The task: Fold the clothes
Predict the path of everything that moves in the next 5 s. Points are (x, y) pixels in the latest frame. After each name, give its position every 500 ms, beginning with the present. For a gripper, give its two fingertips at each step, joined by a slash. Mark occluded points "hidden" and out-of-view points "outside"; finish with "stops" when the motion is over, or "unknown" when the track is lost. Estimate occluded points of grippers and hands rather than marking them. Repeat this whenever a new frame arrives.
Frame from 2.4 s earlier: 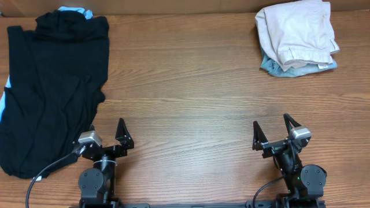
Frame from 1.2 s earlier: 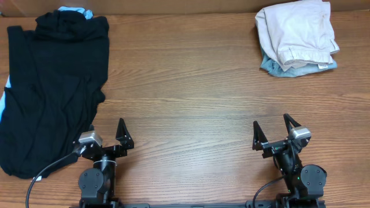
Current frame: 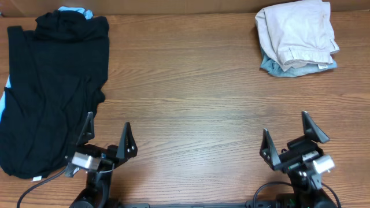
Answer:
black T-shirt: (53, 101) (53, 101) (53, 101) (53, 101) (53, 101) (53, 101) (53, 101) (53, 101) (53, 101) (53, 101) (92, 86)
robot's left gripper: (93, 114)/(127, 123) (89, 116)/(126, 130) (74, 125)/(109, 123) (76, 111)/(113, 106) (99, 97)/(130, 93) (72, 75)/(101, 67) (57, 82)/(85, 78) (65, 91)/(84, 88) (68, 90)/(77, 89) (74, 90)/(74, 90) (126, 62)/(126, 62)
robot's right gripper: (267, 129)/(304, 113) (274, 146)/(314, 125) (273, 126)/(308, 107) (260, 95)/(289, 87) (249, 83)/(276, 84) (244, 85)/(268, 88) (244, 87)/(269, 90) (244, 87)/(269, 90) (244, 84)/(269, 87) (246, 84)/(268, 86) (247, 80)/(267, 84)

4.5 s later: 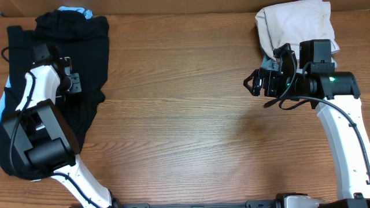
black T-shirt: (53, 101) (92, 86) (142, 86) (181, 100) (181, 100) (181, 100) (181, 100) (181, 100) (181, 100) (189, 104) (200, 107)
robot's left gripper: (74, 90)/(74, 90) (126, 62)/(126, 62) (224, 75)/(225, 75) (251, 72)/(256, 74) (192, 41)/(222, 46) (90, 32)/(119, 26) (85, 46)/(111, 40) (86, 43)/(112, 40) (86, 44)/(112, 40) (87, 46)/(112, 42) (95, 62)/(118, 57)
robot's right gripper: (246, 84)/(268, 86) (247, 80)/(267, 84) (308, 62)/(328, 78) (342, 60)/(364, 79) (325, 62)/(349, 78) (229, 56)/(252, 57) (179, 80)/(200, 78) (161, 91)/(177, 89) (161, 98)/(176, 96) (170, 108)/(170, 108) (209, 97)/(209, 97)

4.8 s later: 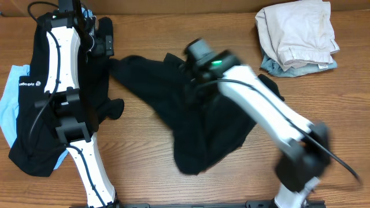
black T-shirt: (198, 106) (204, 108) (209, 109) (209, 109) (209, 109) (209, 109) (210, 108) (211, 106) (204, 97) (180, 91) (165, 97)
robot's left gripper: (90, 57)/(114, 53) (107, 63)/(126, 58) (128, 61)/(147, 61) (142, 73)/(160, 78) (146, 81)/(159, 85) (150, 89)/(158, 91) (153, 81)/(153, 81) (147, 70)/(147, 70) (119, 36)/(119, 36) (93, 35)/(93, 35) (112, 39)/(112, 39)
robot's right gripper: (192, 100)/(192, 100) (218, 113)/(218, 113) (211, 143)/(212, 142) (210, 143)/(211, 143) (208, 141)/(209, 141) (207, 139)/(208, 139) (206, 138)/(208, 138) (197, 136)/(199, 135) (216, 117)/(218, 117) (273, 103)/(277, 104) (237, 110)/(250, 110)

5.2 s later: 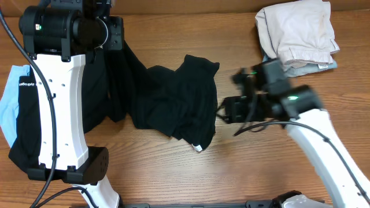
black T-shirt: (165, 96) (165, 96) (165, 96) (165, 96) (167, 95) (173, 87) (175, 83) (176, 62) (186, 69) (195, 68) (206, 20)
robot's left gripper: (114, 38)/(114, 38) (111, 37)/(112, 37) (111, 38)/(111, 38) (111, 38)/(111, 38) (107, 34)/(108, 34) (97, 28)/(97, 28) (85, 15)/(85, 15) outside outside outside outside
robot's right gripper: (213, 115)/(227, 113) (168, 134)/(183, 133) (166, 130)/(178, 131) (170, 131)/(170, 131) (213, 100)/(213, 100) (263, 81)/(263, 81) (276, 77)/(276, 77) outside outside outside outside

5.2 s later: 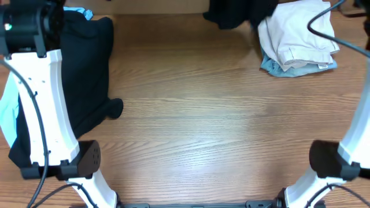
black T-shirt: (211, 1) (199, 30) (199, 46) (198, 81) (191, 97) stops
robot's left gripper: outside (92, 38)/(92, 38) (91, 69)/(91, 69) (85, 112)/(85, 112) (93, 135)/(93, 135) (101, 133)/(101, 133) (107, 121)/(107, 121) (105, 124)/(114, 119) (103, 137)/(123, 127) (115, 137)/(118, 135) (120, 140)/(120, 140)
robot's right gripper: outside (294, 23)/(294, 23) (305, 34)/(305, 34) (304, 90)/(304, 90) (294, 141)/(294, 141) (279, 123)/(280, 123) (270, 101)/(270, 101) (260, 98)/(272, 103) (255, 117)/(274, 128) (254, 131)/(263, 137) (257, 132)/(259, 133)

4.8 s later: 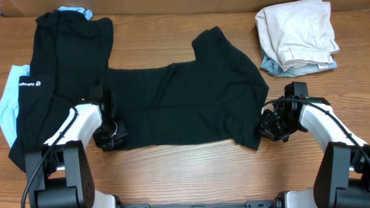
robot's left gripper: (120, 141)/(120, 141) (120, 133)/(121, 133) (120, 132)/(120, 132) (119, 135)/(119, 135) (110, 133)/(120, 130) (94, 96)/(115, 90) (87, 58)/(113, 55) (92, 64)/(114, 63) (101, 68)/(117, 68) (106, 69)/(114, 69) (110, 69)/(110, 69)
robot's right gripper: (255, 132)/(260, 135) (260, 130)/(260, 131) (277, 116)/(277, 116) (272, 117)/(283, 121) (261, 101)/(278, 107) (249, 82)/(274, 86) (253, 61)/(281, 63) (253, 65)/(281, 68) (250, 69)/(277, 72) stops

